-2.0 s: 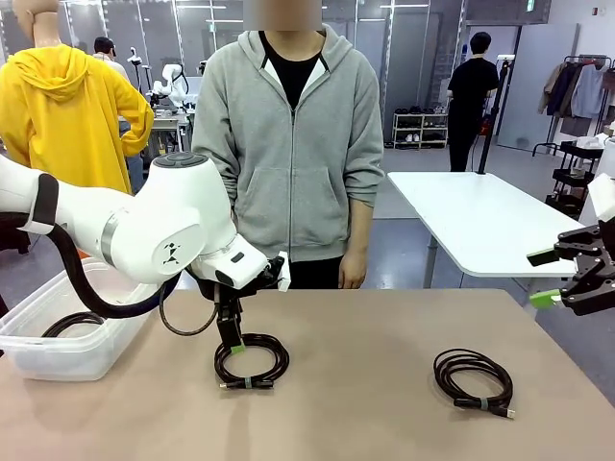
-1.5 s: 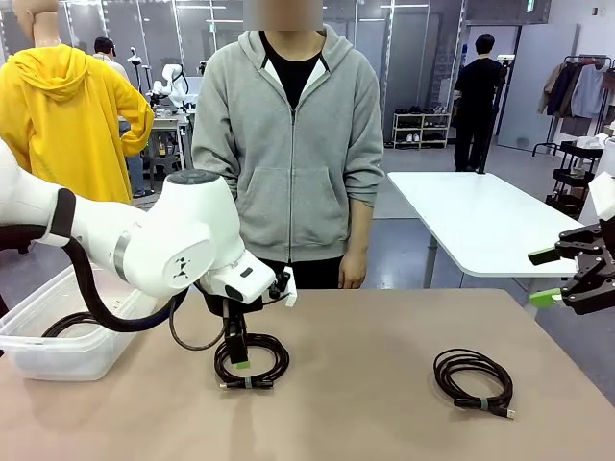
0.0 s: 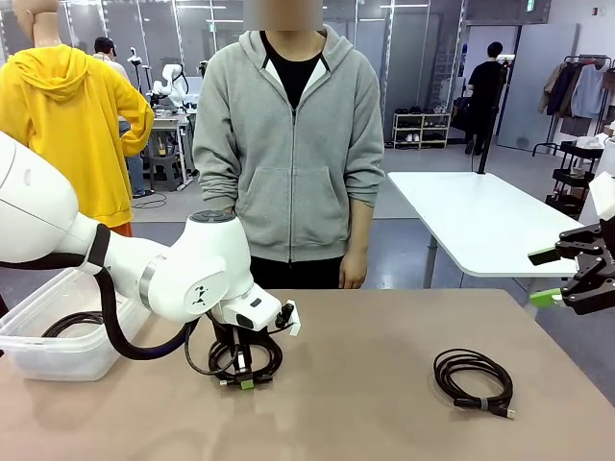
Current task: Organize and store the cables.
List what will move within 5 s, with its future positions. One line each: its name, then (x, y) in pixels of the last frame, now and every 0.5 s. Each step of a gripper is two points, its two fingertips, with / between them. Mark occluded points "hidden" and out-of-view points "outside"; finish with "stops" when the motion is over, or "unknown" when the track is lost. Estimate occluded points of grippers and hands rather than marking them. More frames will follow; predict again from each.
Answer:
coiled black cable: (246, 359) (240, 320) (237, 290) (231, 294) (173, 271) (100, 269) (95, 283) (91, 297) (86, 311) stops
robot's left gripper: (247, 387)/(247, 380) (241, 343)/(240, 338) (237, 317)/(237, 312) (229, 321)/(229, 316) (154, 300)/(156, 295) (86, 297)/(89, 292) (62, 309)/(65, 304) (72, 322)/(79, 311) (67, 323)/(79, 300) (70, 313)/(77, 286) (71, 317)/(80, 290)

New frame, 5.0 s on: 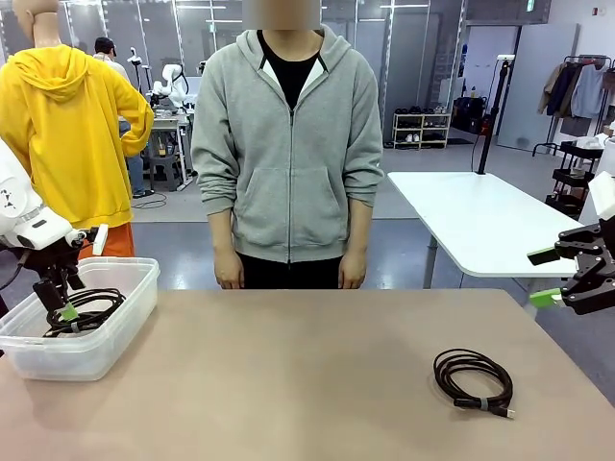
robot's left gripper: (71, 317)/(80, 290) (71, 315)/(80, 288) (49, 285)/(45, 258) (17, 292)/outside (4, 279)/outside stops
robot's right gripper: (532, 262)/(533, 299) (532, 262)/(533, 299) (532, 262)/(533, 299) (532, 262)/(533, 299) (532, 262)/(533, 299) (532, 262)/(533, 299) (528, 266)/(529, 302) (497, 294)/(501, 333) (490, 344)/(502, 378) (488, 386)/(498, 420) (483, 393)/(488, 427)

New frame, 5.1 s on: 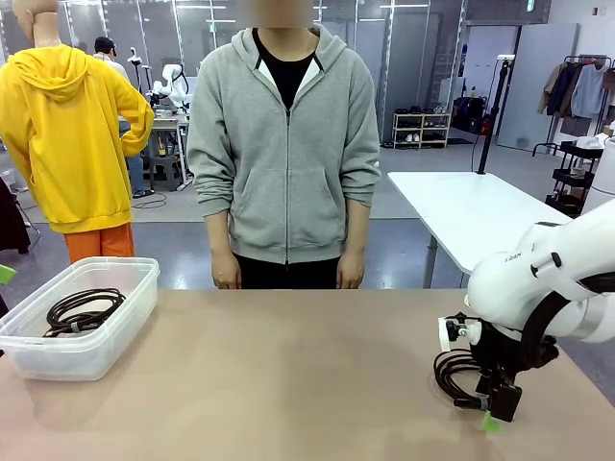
coiled black cable: (474, 382) (474, 382) (474, 376) (458, 351) (417, 309) (348, 314) (309, 344) (307, 357) (307, 366) stops
robot's left gripper: (6, 279)/outside (6, 279)/outside (6, 279)/outside (6, 279)/outside (6, 279)/outside (6, 280)/outside (6, 280)/outside (6, 280)/outside (6, 280)/outside (41, 288)/(24, 259) (106, 314)/(98, 279)
robot's right gripper: (482, 396)/(487, 427) (480, 400)/(482, 416) (478, 400)/(479, 403) (471, 353)/(471, 359) (431, 318)/(431, 324) (344, 331)/(344, 337) (310, 362)/(310, 368) (309, 368)/(309, 382) (310, 354)/(309, 386) (333, 322)/(328, 353) (432, 302)/(432, 334)

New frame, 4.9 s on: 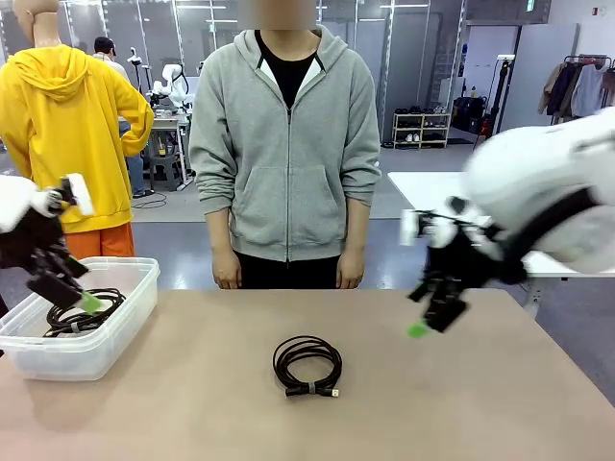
coiled black cable: (307, 366) (307, 366) (307, 366) (307, 366) (307, 366) (307, 366) (307, 367) (306, 370) (306, 340) (307, 309) (275, 288)
robot's left gripper: (90, 307)/(81, 274) (189, 336)/(184, 297) (263, 348)/(259, 311) (302, 371)/(299, 332) (308, 401)/(304, 363) (309, 407)/(305, 371) (312, 398)/(311, 388) (313, 397)/(312, 390) (310, 358)/(309, 352) (311, 335)/(311, 329) (305, 333)/(305, 327)
robot's right gripper: (407, 301)/(405, 333) (533, 298)/(541, 331) outside outside outside stops

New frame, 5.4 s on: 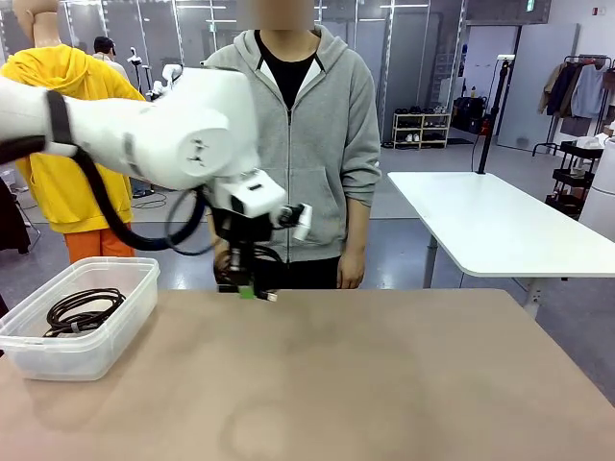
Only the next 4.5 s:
coiled black cable: (250, 271) (137, 255) (77, 254) (81, 272) (86, 291) (88, 303) stops
robot's left gripper: (248, 297)/(249, 292) (136, 283)/(139, 277) (62, 278)/(67, 272) (67, 295)/(71, 290) (76, 310)/(83, 299) (81, 314)/(92, 290) stops

